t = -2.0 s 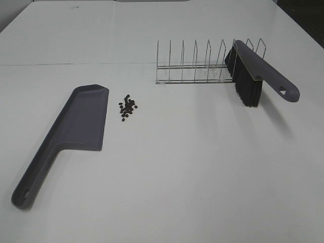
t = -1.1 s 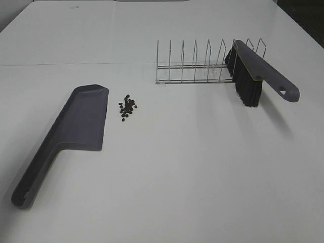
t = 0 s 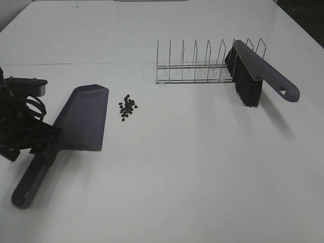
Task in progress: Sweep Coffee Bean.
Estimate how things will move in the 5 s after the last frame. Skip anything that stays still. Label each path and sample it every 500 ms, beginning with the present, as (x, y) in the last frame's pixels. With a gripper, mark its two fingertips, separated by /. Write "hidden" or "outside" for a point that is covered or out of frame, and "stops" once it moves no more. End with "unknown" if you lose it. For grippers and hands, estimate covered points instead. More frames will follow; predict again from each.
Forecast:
grey dustpan: (68, 136) (68, 136) (68, 136) (67, 129) (65, 123) (63, 117) (62, 116) (62, 117) (62, 118) (62, 120) (62, 121)
left gripper: (14, 161)/(51, 165) (20, 159)/(54, 164) (34, 165)/(53, 169) (33, 158)/(51, 162) (31, 152)/(49, 155) (29, 145)/(47, 149) stops
right gripper: outside outside outside outside outside outside outside outside (262, 26)/(284, 26) (249, 43)/(271, 42) (243, 60)/(262, 57)

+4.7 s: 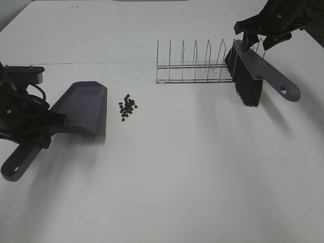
grey dustpan: (62, 121) (62, 121) (62, 122) (62, 123) (61, 123) (62, 132) (63, 141) (66, 141) (69, 141) (72, 140) (73, 140)
grey brush with black bristles: (257, 73) (257, 73) (264, 63) (272, 49) (289, 24) (281, 43) (246, 79) (204, 99) (163, 118) (132, 116) (121, 94)
dark coffee beans: (128, 107) (128, 107) (128, 107) (128, 107) (128, 107) (128, 107) (128, 107) (128, 107) (128, 107) (104, 115) (78, 128)
left gripper: (28, 144)/(47, 148) (28, 144)/(47, 148) (27, 145)/(46, 149) (27, 146)/(46, 150) (26, 147)/(45, 151) (26, 158)/(44, 163) (27, 172)/(45, 176) (31, 171)/(49, 175) (35, 171)/(53, 175) (39, 171)/(57, 175) (39, 171)/(58, 175)
right gripper: (244, 52)/(265, 50) (242, 65)/(260, 61) (247, 57)/(265, 53) (254, 45)/(272, 41) (272, 20)/(292, 13) (261, 41)/(282, 34) (224, 77)/(244, 71) (184, 93)/(203, 88) (145, 110)/(162, 104) (114, 109)/(132, 103) (103, 87)/(122, 81)

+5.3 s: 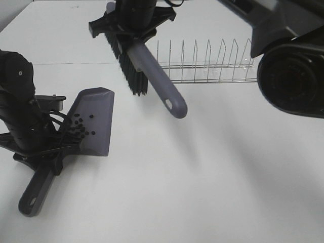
grey dustpan: (73, 140) (73, 140) (73, 140) (73, 140) (73, 140) (73, 140) (73, 140) (73, 140) (75, 140) (83, 139) (92, 138)
grey brush with black bristles: (141, 61) (198, 25) (273, 35) (284, 76) (278, 84) (271, 87) (264, 79) (259, 73) (255, 69) stops
dark coffee beans: (78, 128) (78, 128) (78, 128) (78, 128) (78, 128) (78, 128) (78, 128) (78, 128) (79, 128) (87, 128) (95, 127)
left gripper: (39, 171)/(58, 175) (39, 171)/(58, 175) (39, 171)/(58, 175) (39, 171)/(58, 175) (39, 171)/(58, 175) (39, 171)/(58, 175) (39, 171)/(58, 175) (39, 171)/(58, 175) (41, 170)/(59, 174) (50, 169)/(69, 173) (60, 168)/(79, 172)
right gripper: (122, 55)/(141, 49) (177, 14)/(197, 7) (255, 25)/(277, 18) (267, 71)/(288, 65) (262, 81)/(282, 74) (255, 84)/(274, 77) (250, 76)/(268, 70) (244, 68)/(263, 63) (242, 64)/(261, 58) (242, 57)/(268, 53) (242, 51)/(274, 47)

